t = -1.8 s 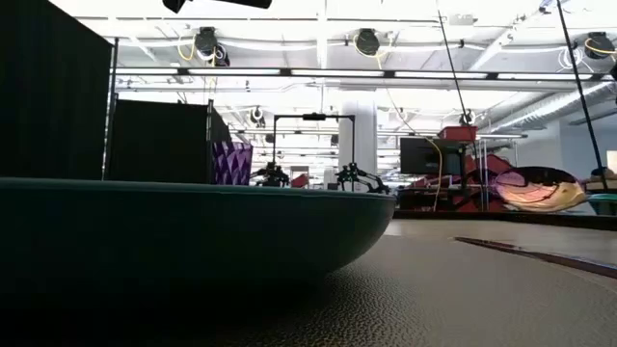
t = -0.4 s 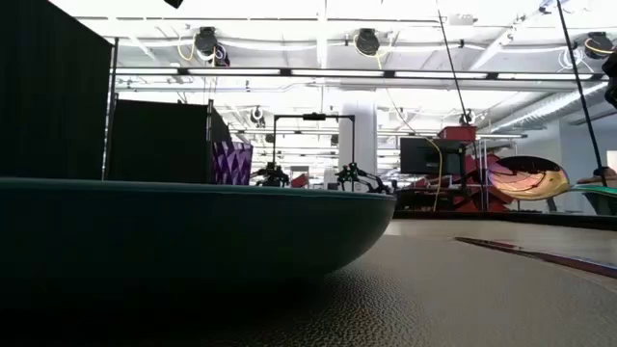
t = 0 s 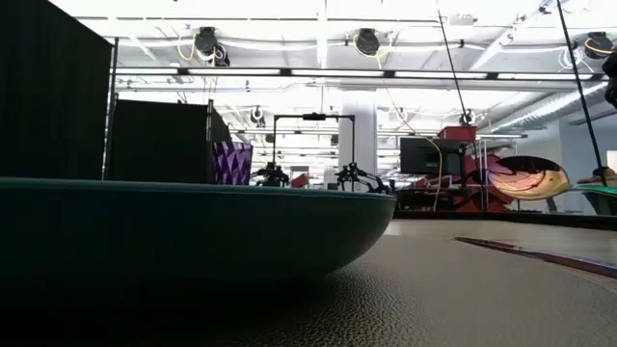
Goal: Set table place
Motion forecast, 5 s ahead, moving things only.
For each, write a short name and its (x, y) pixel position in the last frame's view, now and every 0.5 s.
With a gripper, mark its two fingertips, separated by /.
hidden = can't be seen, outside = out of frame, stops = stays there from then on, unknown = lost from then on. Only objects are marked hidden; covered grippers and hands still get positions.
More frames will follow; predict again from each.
iridescent metal spoon: (542, 180) (542, 180) (542, 180) (542, 180) (542, 180) (539, 176) (539, 175) (547, 222) (551, 235) stops

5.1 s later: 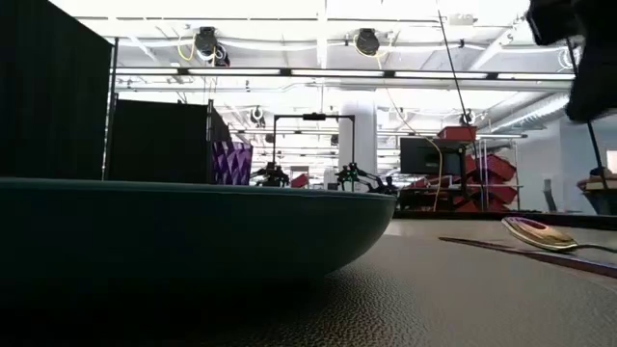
right gripper: (573, 118)/(590, 118) (521, 69)/(546, 74) (535, 115)/(561, 119) (572, 184)/(601, 197) (574, 198)/(603, 214) (571, 213)/(598, 226) (571, 215)/(598, 227) (571, 215)/(598, 227) (579, 225)/(605, 234) (585, 242)/(611, 249) (587, 250)/(614, 257)

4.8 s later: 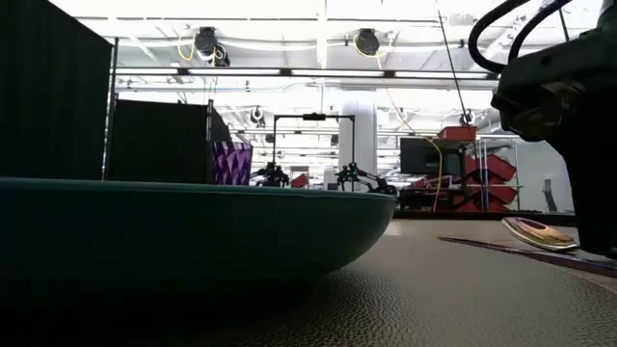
right gripper: (586, 251)/(613, 257) (588, 250)/(614, 256) (581, 229)/(611, 241) (536, 201)/(569, 214) (526, 211)/(548, 216) (547, 220)/(563, 223) (570, 230)/(587, 233) (582, 238)/(600, 241) (585, 245)/(603, 248) (577, 209)/(593, 213) (571, 178)/(584, 182)

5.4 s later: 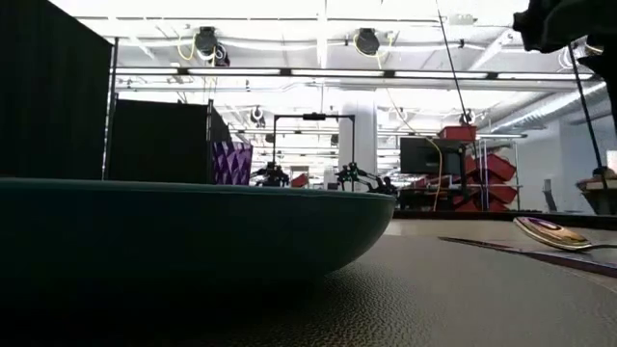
teal plate: (174, 239) (174, 239) (174, 239) (174, 239) (174, 239) (174, 239) (176, 239) (152, 236) (158, 236) (163, 236) (166, 237)
grey leather placemat: (308, 291) (308, 291) (308, 291) (308, 291) (308, 291) (309, 291) (310, 291) (291, 289) (295, 289) (299, 289) (301, 289)
left gripper: outside (197, 13)/(212, 2) (204, 106)/(216, 98) (152, 173)/(162, 170) (118, 210)/(130, 208) (111, 226)/(122, 224) (104, 237)/(116, 235) (96, 243)/(108, 241) (115, 219)/(126, 217) (130, 200)/(141, 199) (137, 200)/(148, 198)
right gripper: outside (435, 122)/(505, 136) (422, 152)/(484, 162) (381, 185)/(446, 192) (365, 203)/(405, 206) (366, 228)/(374, 230) (366, 232)/(373, 235) (364, 231)/(372, 236) (363, 210)/(371, 214) (368, 197)/(377, 201) (397, 221)/(407, 225)

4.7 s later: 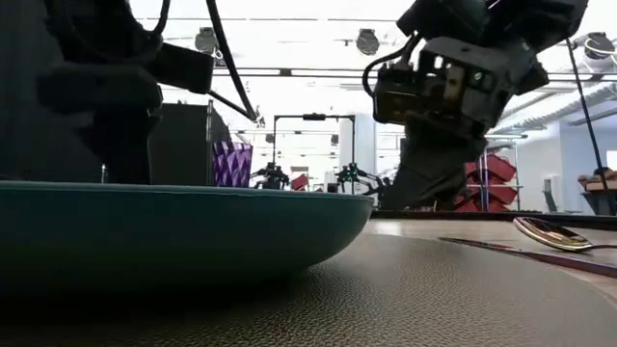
iridescent metal spoon: (563, 236) (563, 236) (563, 236) (563, 236) (563, 236) (563, 236) (567, 235) (574, 235) stops
iridescent metal knife: (544, 256) (544, 256) (545, 257) (547, 257) (548, 257) (551, 257) (571, 254) stops
teal plate: (163, 236) (168, 237) (173, 236) (175, 235) (181, 235) (191, 236) (236, 232) stops
grey leather placemat: (299, 289) (302, 289) (302, 289) (301, 288) (304, 288) (309, 288) (326, 285) stops
left gripper: (131, 200)/(143, 199) (141, 199)/(152, 197) (139, 210)/(151, 208) (133, 231)/(145, 229) (131, 239)/(142, 237) (126, 240)/(138, 238) (133, 229)/(145, 227) (133, 228)/(145, 226) (187, 138)/(194, 135) (221, 77)/(233, 74) (229, 65)/(245, 61)
right gripper: (382, 206)/(391, 210) (407, 230)/(417, 234) (413, 239)/(423, 243) (409, 238)/(417, 242) (407, 238)/(416, 241) (404, 237)/(413, 241) (416, 233)/(425, 236) (420, 217)/(428, 220) (451, 195)/(458, 197) (559, 198)/(576, 210) (565, 207)/(602, 216)

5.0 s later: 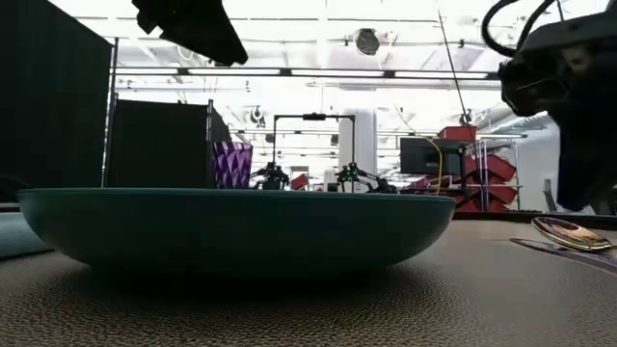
iridescent metal spoon: (576, 235) (576, 235) (576, 235) (576, 235) (576, 235) (575, 233) (582, 231) (591, 229) stops
right gripper: (565, 207)/(602, 216) (559, 190)/(582, 203) (596, 209)/(608, 219) (601, 217)/(615, 227) (614, 245)/(615, 249) outside outside outside outside (577, 177)/(603, 187) (544, 199)/(570, 211)

